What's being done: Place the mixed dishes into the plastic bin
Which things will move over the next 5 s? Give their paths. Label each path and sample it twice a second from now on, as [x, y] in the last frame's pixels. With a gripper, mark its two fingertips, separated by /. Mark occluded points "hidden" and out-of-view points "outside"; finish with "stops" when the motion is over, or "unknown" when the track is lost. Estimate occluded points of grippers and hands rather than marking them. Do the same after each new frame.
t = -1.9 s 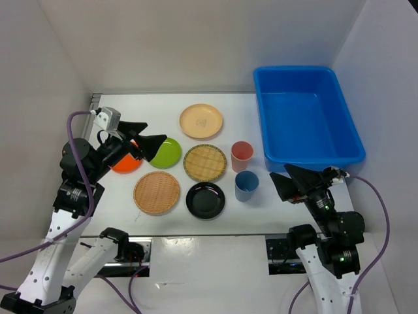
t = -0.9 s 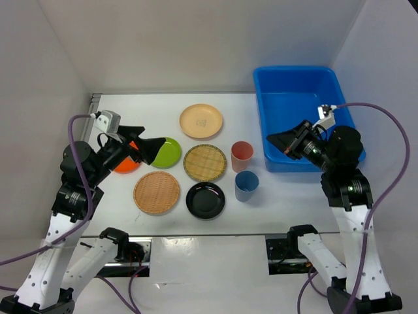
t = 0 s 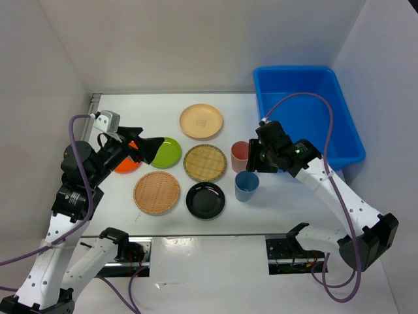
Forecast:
blue cup: [246, 186] [246, 186] [246, 186] [244, 183] [245, 167] [283, 125] [308, 134] [319, 143] stops
robot's right gripper: [248, 168]/[259, 168] [251, 172]/[260, 173] [253, 182]/[262, 185] [258, 186]/[258, 186] [254, 169]/[254, 169] [300, 129]/[300, 129] [331, 140]/[331, 140] [330, 149]/[330, 149] [325, 150]/[328, 154] [326, 125]/[343, 141] [262, 112]/[262, 112]

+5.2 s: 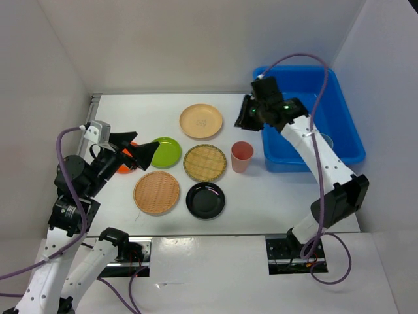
pink cup: [242, 156] [242, 156] [242, 156] [242, 157] [241, 142] [268, 125] [300, 134] [295, 147] [293, 149] [291, 148] hidden
robot's right gripper: [235, 125]/[241, 127] [215, 142]/[225, 142] [223, 148]/[234, 147] [228, 156]/[234, 156] [231, 146]/[231, 146] [271, 99]/[271, 99] [294, 133]/[294, 133] [287, 144]/[287, 144] [283, 144]/[288, 146] [268, 98]/[281, 102] [211, 165]/[223, 166]

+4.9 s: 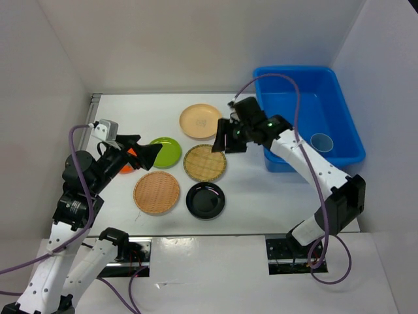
black plate: [205, 200] [205, 200] [205, 200] [204, 201] [201, 202] [207, 185] [241, 134] [286, 97] [288, 98] [279, 106] [278, 109]
robot's left gripper: [141, 135]/[161, 143] [141, 136]/[161, 145] [141, 136]/[161, 145] [141, 137]/[161, 145] [139, 137]/[159, 145] [139, 137]/[159, 145] [138, 137]/[159, 145] [138, 137]/[159, 145] [137, 131]/[158, 138] [127, 130]/[150, 135] [122, 133]/[146, 138]
robot's right gripper: [213, 150]/[225, 151] [215, 182]/[225, 182] [216, 190]/[224, 189] [214, 194]/[220, 193] [214, 197]/[214, 197] [220, 184]/[220, 184] [257, 130]/[257, 130] [306, 104]/[306, 104] [296, 104]/[296, 104] [288, 115]/[288, 115] [287, 108]/[292, 117]

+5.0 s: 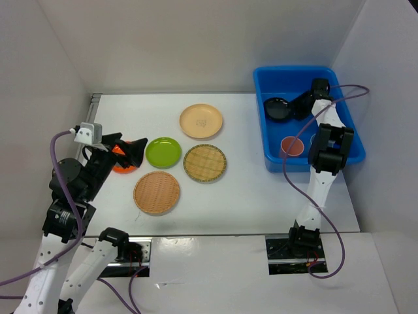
green-rimmed bamboo plate: [204, 163] [204, 163] [204, 163] [204, 163] [204, 163] [204, 164] [203, 164] [201, 163] [195, 147] [204, 118] [264, 81]
robot's left gripper: [122, 133]/[146, 138] [120, 134]/[144, 139] [110, 127]/[135, 128] [118, 131]/[140, 131] [125, 132]/[147, 132] [122, 134]/[144, 135] [121, 135]/[143, 135] stops
robot's right gripper: [287, 108]/[292, 117] [283, 83]/[297, 95] [213, 96]/[226, 101] [216, 143]/[230, 147] [218, 156]/[230, 156] [217, 160]/[223, 161] [218, 161]/[220, 162] [217, 157]/[218, 157] [209, 139]/[209, 139] [220, 113]/[220, 113] [287, 77]/[287, 77]

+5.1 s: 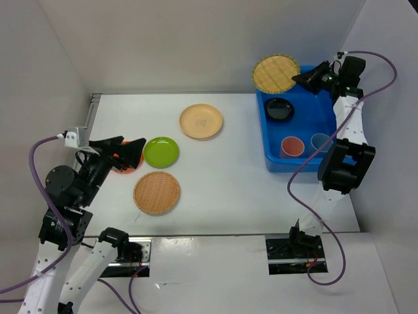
green-rimmed bamboo plate: [276, 74] [281, 85] [283, 90] [283, 101] stops
robot's left gripper: [123, 136]/[144, 138] [132, 130]/[152, 132] [138, 123]/[158, 124] [140, 119]/[160, 120] [138, 116]/[159, 116] [136, 117]/[157, 118] [129, 112]/[151, 113] [133, 110]/[153, 112] [131, 114]/[150, 118] [130, 117]/[149, 121] [128, 118]/[147, 123]
robot's right gripper: [292, 78]/[292, 78] [296, 91]/[296, 91] [296, 96]/[296, 96] [293, 107]/[293, 107] [294, 106]/[296, 110] [289, 102]/[295, 118] [218, 81]/[232, 87] [180, 169]/[190, 170] [174, 179]/[184, 181] [167, 184]/[175, 187] [170, 190]/[170, 190]

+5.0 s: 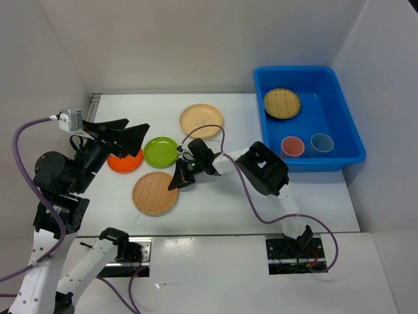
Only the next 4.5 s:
orange wicker plate: [155, 193] [191, 148] [259, 77] [283, 82] [285, 94] [284, 101] stops
robot's left gripper: [128, 118]/[148, 123] [123, 112]/[144, 116] [123, 103]/[145, 107] [134, 95]/[156, 100] [136, 91]/[158, 96] [145, 95]/[165, 98] [144, 101]/[164, 100] [144, 116]/[161, 109] [130, 121]/[146, 112] [147, 128]/[161, 119]
robot's right gripper: [170, 190]/[170, 190] [175, 158]/[175, 158] [283, 84]/[283, 84] [291, 96]/[291, 96] [292, 104]/[292, 104] [289, 104]/[291, 111] [284, 99]/[291, 116] [274, 51]/[289, 66] [196, 96]/[214, 103] [210, 115]/[217, 118]

